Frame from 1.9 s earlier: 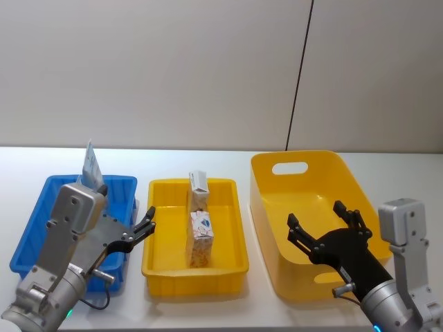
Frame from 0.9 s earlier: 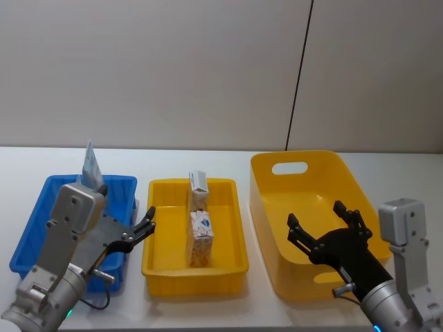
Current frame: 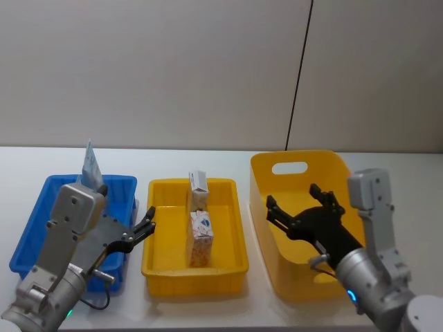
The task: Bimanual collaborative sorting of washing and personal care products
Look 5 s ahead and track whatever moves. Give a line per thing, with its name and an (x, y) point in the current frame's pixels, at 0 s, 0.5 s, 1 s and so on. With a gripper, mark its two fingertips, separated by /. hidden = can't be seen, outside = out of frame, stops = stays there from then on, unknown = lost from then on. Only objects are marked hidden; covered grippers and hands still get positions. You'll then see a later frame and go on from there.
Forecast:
white and orange patterned carton: (200, 239) (200, 239) (200, 239) (200, 239) (200, 239) (199, 239) (196, 238) (192, 229) (206, 200) (243, 201) (287, 228)
robot's right gripper: (268, 199)/(310, 186) (236, 195)/(278, 184) (214, 202)/(256, 195) (197, 212)/(238, 209) (184, 219)/(223, 216) (177, 227)/(216, 224) (179, 232)/(203, 231) (182, 223)/(197, 222) (191, 190)/(207, 188) (243, 166)/(260, 164) (303, 177)/(320, 176)

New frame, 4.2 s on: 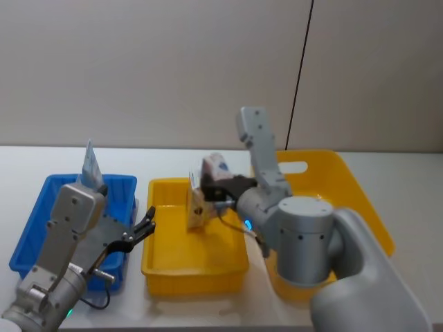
white and orange patterned carton: (216, 185) (260, 212) (305, 238) (327, 258) (332, 267) stops
robot's left gripper: (107, 188)/(152, 211) (107, 188)/(152, 211) (107, 188)/(152, 211) (107, 188)/(152, 211) (107, 188)/(152, 211) (102, 188)/(147, 210) (83, 187)/(130, 205) (61, 184)/(109, 195) (53, 195)/(100, 201) (55, 204)/(98, 208) (68, 207)/(91, 208)
robot's right gripper: (206, 175)/(223, 173) (268, 166)/(285, 164) (317, 184)/(335, 183) (322, 191)/(361, 190) (312, 179)/(358, 174) (299, 170)/(345, 160) (306, 176)/(352, 169) (310, 179)/(356, 174) stops

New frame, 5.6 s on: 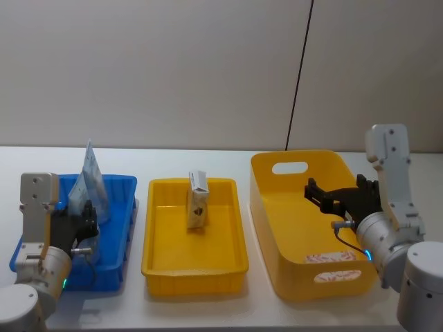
light blue and white tube: (84, 220) (86, 205) (95, 172) (135, 148) (179, 137) (211, 136) (223, 136) (227, 136) stops
robot's left gripper: (74, 204)/(88, 205) (75, 188)/(87, 188) (86, 154)/(98, 156) (125, 127)/(137, 130) (175, 117)/(187, 121) (209, 118)/(220, 123) (220, 118)/(231, 123) (223, 118)/(234, 124) stops
robot's right gripper: (311, 181)/(357, 176) (311, 181)/(357, 176) (311, 181)/(357, 176) (311, 181)/(357, 176) (310, 181)/(357, 176) (299, 181)/(345, 173) (281, 187)/(325, 170) (268, 195)/(310, 172) (256, 189)/(295, 162) (242, 181)/(279, 151) (228, 179)/(261, 147)

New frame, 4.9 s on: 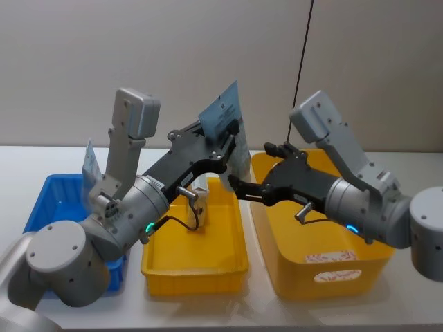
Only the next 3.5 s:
light blue and white tube: (228, 136) (228, 136) (222, 139) (244, 134) (280, 132) (311, 167) (312, 192) (306, 212)
robot's left gripper: (224, 118)/(235, 124) (224, 118)/(235, 124) (219, 114)/(243, 126) (209, 111)/(252, 131) stops
robot's right gripper: (230, 179)/(264, 147) (222, 172)/(242, 150) (222, 165)/(229, 156) (241, 156)/(245, 152) (278, 151)/(283, 147) (318, 155)/(331, 149) (357, 169)/(392, 161) (378, 180)/(423, 174)

